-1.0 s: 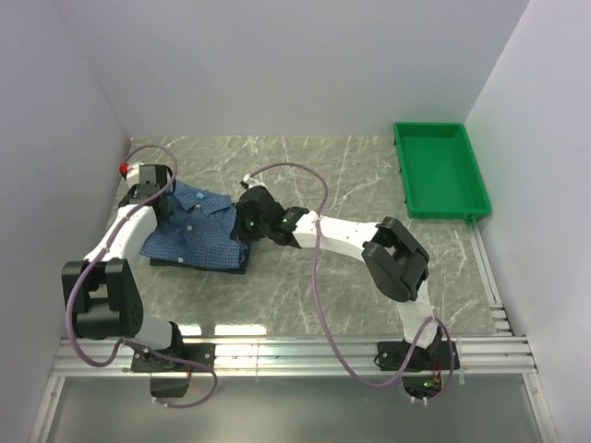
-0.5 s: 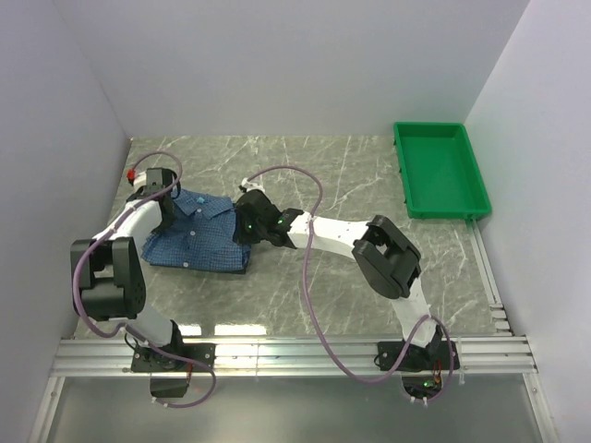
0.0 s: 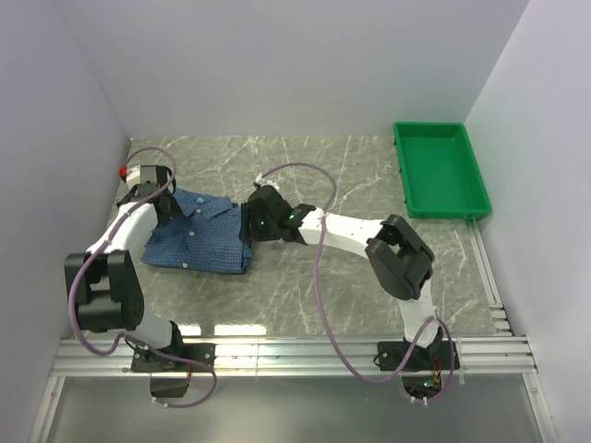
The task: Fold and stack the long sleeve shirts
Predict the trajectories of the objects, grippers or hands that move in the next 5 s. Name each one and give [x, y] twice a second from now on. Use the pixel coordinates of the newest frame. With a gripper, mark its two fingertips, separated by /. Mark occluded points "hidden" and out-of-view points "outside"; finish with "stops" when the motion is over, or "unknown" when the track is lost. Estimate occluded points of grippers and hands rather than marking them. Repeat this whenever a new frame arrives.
blue checked shirt: [199, 234] [203, 234] [203, 234] [203, 234] [203, 234] [203, 234] [203, 234] [202, 221] [186, 177] [175, 157] [174, 155]
folded black shirt: [201, 237] [201, 237] [201, 237] [201, 237] [201, 237] [201, 237] [201, 237] [200, 225] [185, 181] [174, 162] [173, 160]
robot's left gripper: [142, 229]/[167, 215] [162, 240]/[183, 221] [181, 272]/[196, 247] [177, 234]/[190, 215] [193, 234]/[203, 218] [182, 247]/[194, 220] [202, 275]/[206, 248] [204, 258]/[205, 247] [187, 205]/[186, 193] [173, 184]/[172, 164] [188, 190]/[189, 164]
robot's right gripper: [241, 236]/[258, 235] [239, 213]/[246, 213] [249, 225]/[255, 226] [233, 225]/[237, 225] [242, 257]/[246, 257] [262, 238]/[283, 237] [305, 240]/[329, 239] [320, 241]/[344, 240] [339, 237]/[365, 236] [346, 235]/[374, 233] [358, 232]/[388, 231]

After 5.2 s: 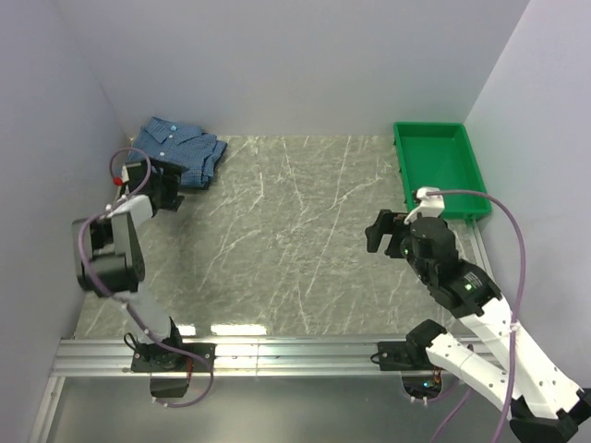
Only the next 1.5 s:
robot's left gripper: [183, 195]/[188, 169] [115, 178]/[142, 156] [112, 229]/[146, 210] [125, 231]/[160, 216]
robot's right gripper: [368, 228]/[399, 230] [410, 227]/[444, 237] [438, 235]/[470, 248] [435, 239]/[467, 252]

